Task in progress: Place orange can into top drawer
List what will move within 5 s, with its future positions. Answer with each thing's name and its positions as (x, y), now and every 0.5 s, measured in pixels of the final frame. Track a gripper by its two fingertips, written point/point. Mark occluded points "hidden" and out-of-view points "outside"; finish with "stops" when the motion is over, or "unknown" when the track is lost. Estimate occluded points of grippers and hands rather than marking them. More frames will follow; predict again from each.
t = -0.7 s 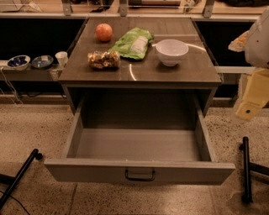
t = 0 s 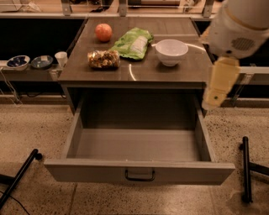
orange can: (104, 60) (104, 60) (104, 60) (104, 60) (104, 60) (104, 60) (104, 60) (108, 63) (117, 68) (126, 77) (129, 99)
robot gripper with yellow fingers: (207, 108)/(200, 40) (169, 98)/(166, 39) (132, 87)/(132, 39) (103, 80)/(106, 39) (95, 79)/(101, 41) (93, 80)/(99, 44) (93, 77)/(98, 51) (96, 75)/(100, 57) (103, 79)/(108, 61) (110, 88)/(116, 70) (113, 111)/(118, 93)

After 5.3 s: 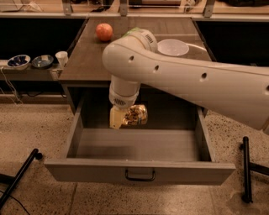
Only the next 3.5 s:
orange can: (129, 115) (130, 117) (134, 120) (139, 124) (140, 125) (140, 125) (137, 129) (137, 129)
robot gripper with yellow fingers: (115, 128)/(118, 110) (116, 130)/(119, 112) (120, 130)/(124, 114) (125, 131)/(129, 117) (126, 132)/(130, 118) (126, 132)/(130, 118) (122, 138)/(129, 115) (125, 139)/(133, 113)

